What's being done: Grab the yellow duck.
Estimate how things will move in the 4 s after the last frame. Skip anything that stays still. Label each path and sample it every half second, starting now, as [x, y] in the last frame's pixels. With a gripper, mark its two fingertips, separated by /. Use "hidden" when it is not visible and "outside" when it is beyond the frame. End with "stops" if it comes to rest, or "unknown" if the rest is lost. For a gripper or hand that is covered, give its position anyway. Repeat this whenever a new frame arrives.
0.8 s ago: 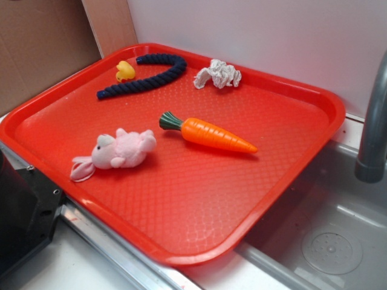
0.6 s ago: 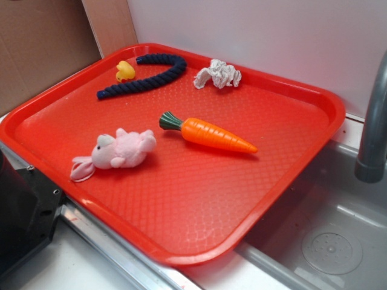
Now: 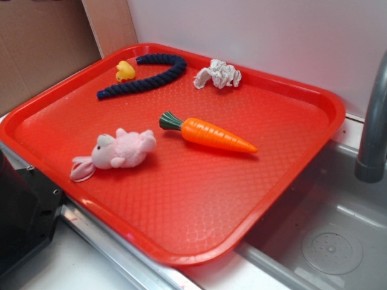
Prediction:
yellow rubber duck: [125, 72] [125, 72] [125, 72] [125, 72] [127, 72] [129, 71] [118, 50] [103, 24] [94, 8]
robot's right gripper: outside [50, 23]/[101, 9] [79, 46]/[123, 28] [98, 65]/[136, 48] [111, 79]/[144, 64] [119, 80]/[141, 71] [121, 62]/[144, 58] [118, 31]/[143, 29] [80, 16]/[104, 14]

